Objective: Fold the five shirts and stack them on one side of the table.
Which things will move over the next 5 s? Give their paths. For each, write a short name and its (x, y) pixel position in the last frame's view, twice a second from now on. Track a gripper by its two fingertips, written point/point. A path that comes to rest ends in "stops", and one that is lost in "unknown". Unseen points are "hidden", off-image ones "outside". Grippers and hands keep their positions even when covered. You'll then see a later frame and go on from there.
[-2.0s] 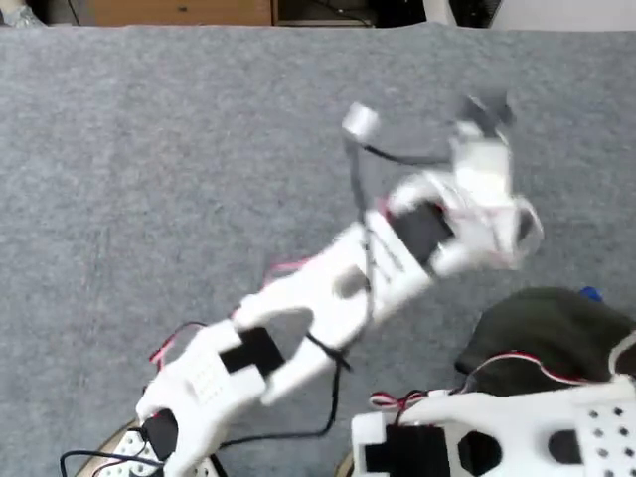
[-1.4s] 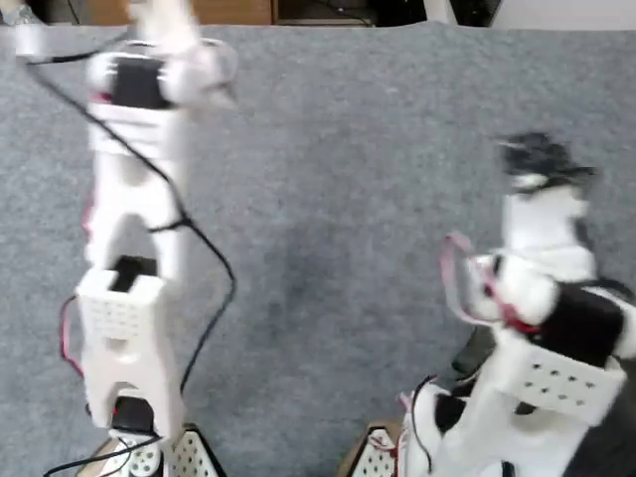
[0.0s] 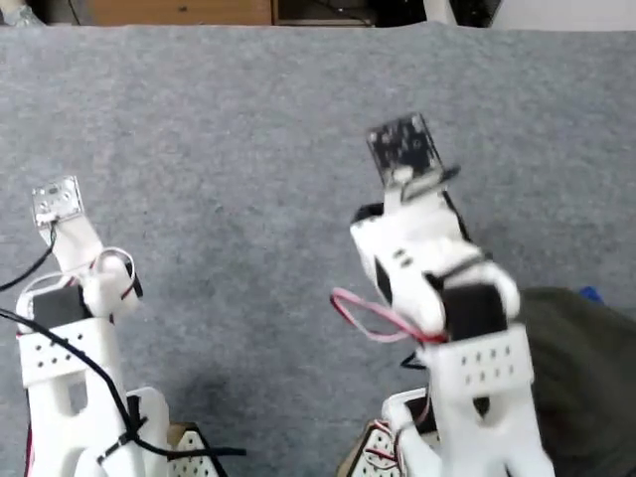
left gripper: (130, 297)/(121, 300) (145, 322)/(136, 325) (156, 349)/(146, 350) (147, 353)/(138, 356) (149, 358)/(140, 360) stops
right gripper: (381, 222)/(369, 225) (375, 261)/(364, 265) (382, 288)/(371, 292) (412, 317)/(401, 320) (420, 328)/(409, 330) (425, 335)/(414, 336) stops

